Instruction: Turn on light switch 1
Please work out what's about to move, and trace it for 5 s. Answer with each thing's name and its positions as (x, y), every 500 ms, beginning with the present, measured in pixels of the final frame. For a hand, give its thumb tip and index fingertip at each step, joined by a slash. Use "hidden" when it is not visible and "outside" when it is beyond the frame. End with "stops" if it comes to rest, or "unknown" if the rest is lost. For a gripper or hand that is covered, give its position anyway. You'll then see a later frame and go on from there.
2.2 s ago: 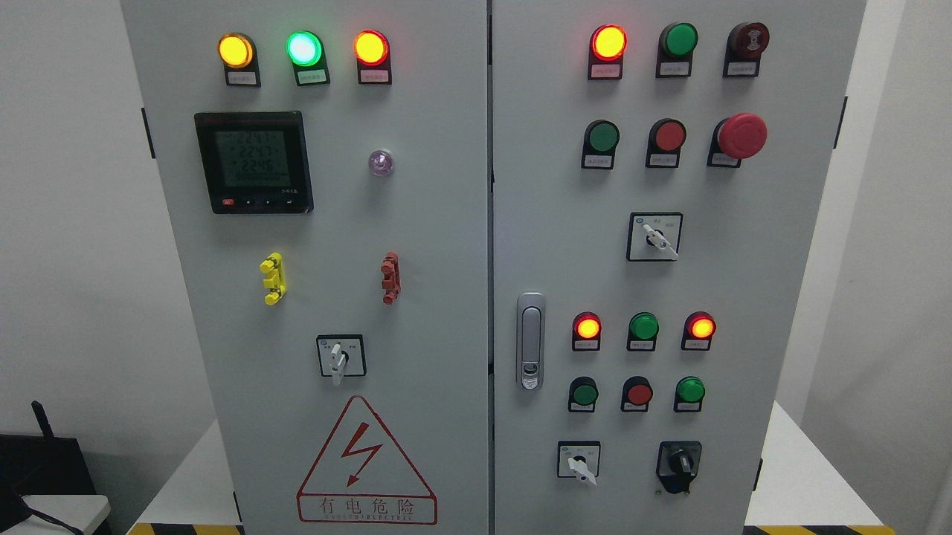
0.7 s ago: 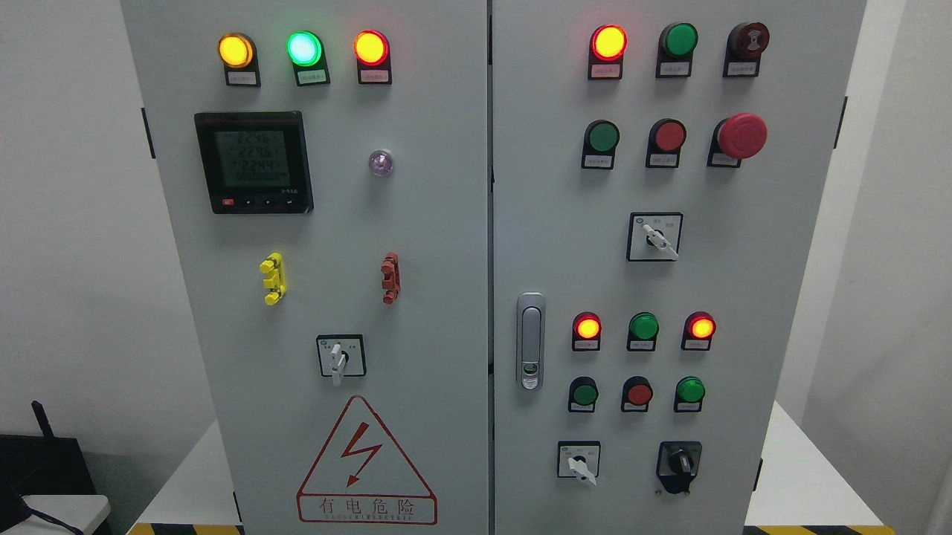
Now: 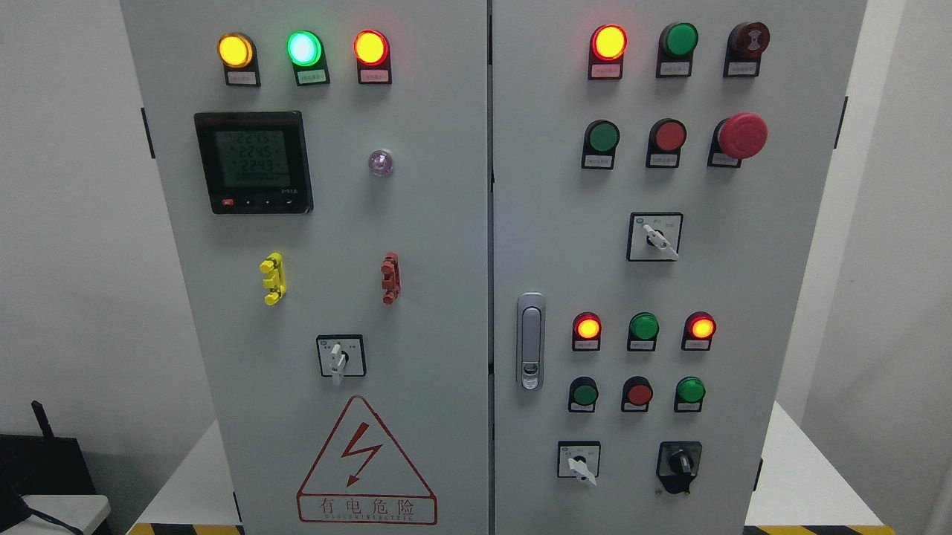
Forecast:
dark grey robot hand: outside outside outside outside outside (115, 531)/(138, 514) (198, 482)/(207, 472) (254, 451)/(251, 450) (306, 421)/(290, 428) (329, 408)/(305, 415) (334, 399)/(309, 407)

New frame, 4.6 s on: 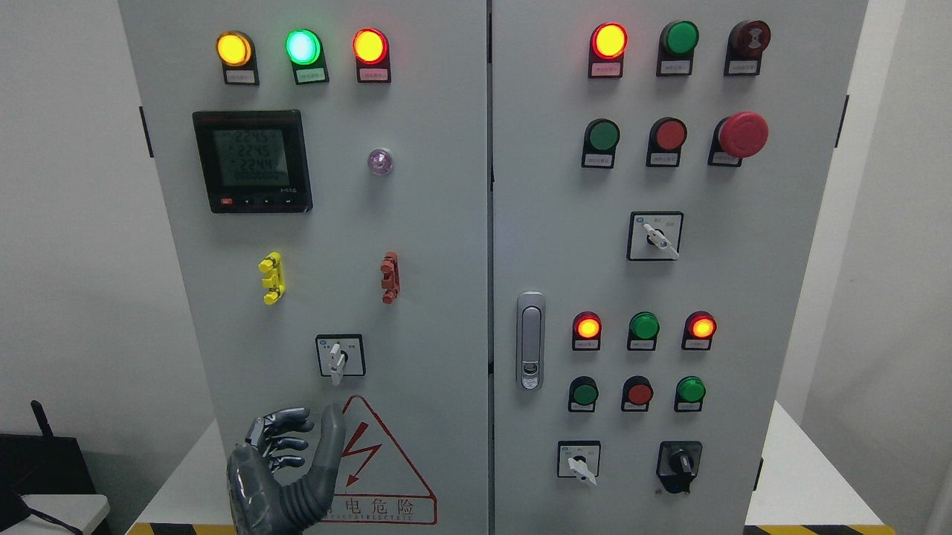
dark grey robot hand: (333, 406)/(308, 413) (335, 397)/(309, 406) (338, 387)/(314, 397) (340, 376)/(315, 388) (341, 365)/(316, 378) (343, 355)/(319, 369) (345, 353)/(324, 368) stops

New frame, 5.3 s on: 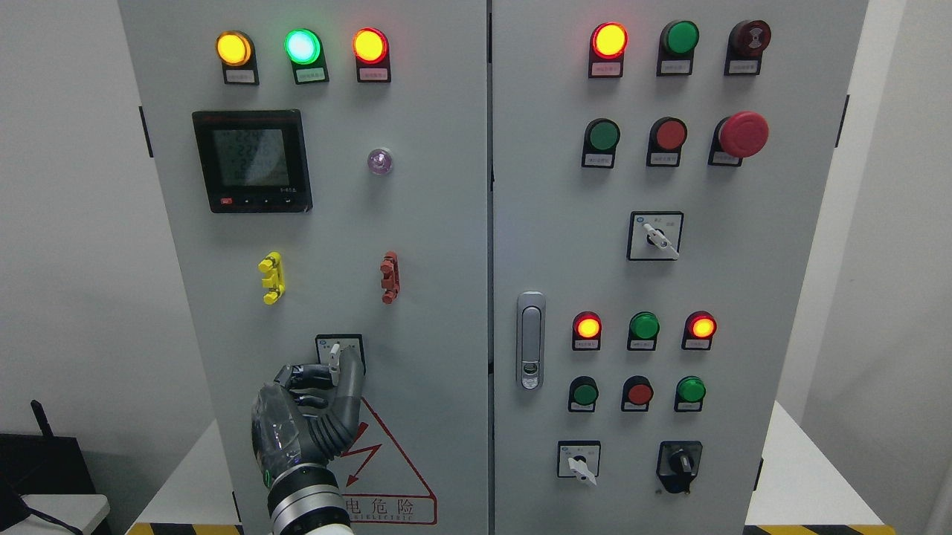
dark grey robot hand: (351, 346)/(330, 370) (347, 348)/(330, 370) (350, 346)/(330, 369) (353, 346)/(330, 367) (354, 346)/(332, 367) (348, 349)/(332, 367) (346, 348)/(331, 368) (343, 347)/(330, 368) (340, 346)/(329, 368) (336, 348)/(327, 367) (332, 349)/(326, 369)

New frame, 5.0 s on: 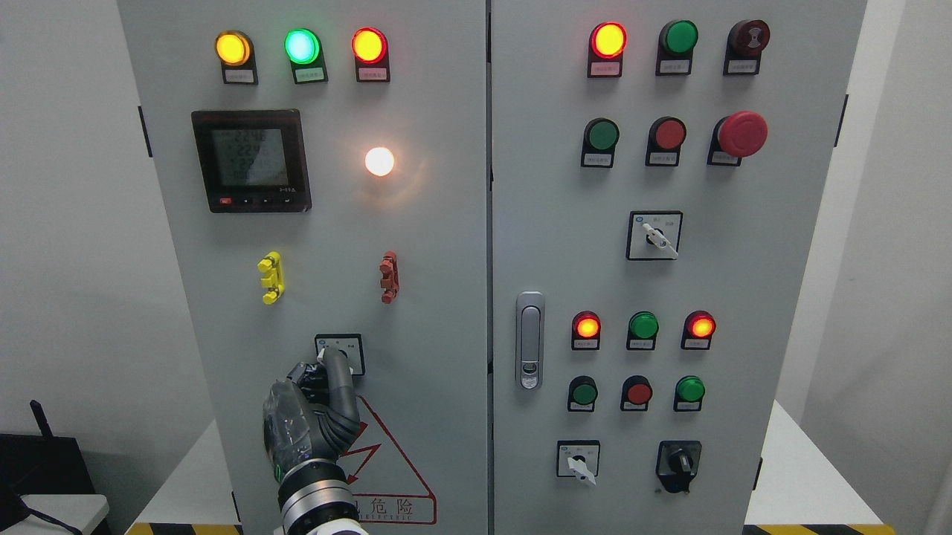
dark grey robot hand: (332, 349)/(326, 369) (331, 347)/(326, 369) (334, 345)/(325, 370) (336, 351)/(324, 380) (333, 369)/(323, 396) (327, 394)/(318, 419) outside outside outside outside outside

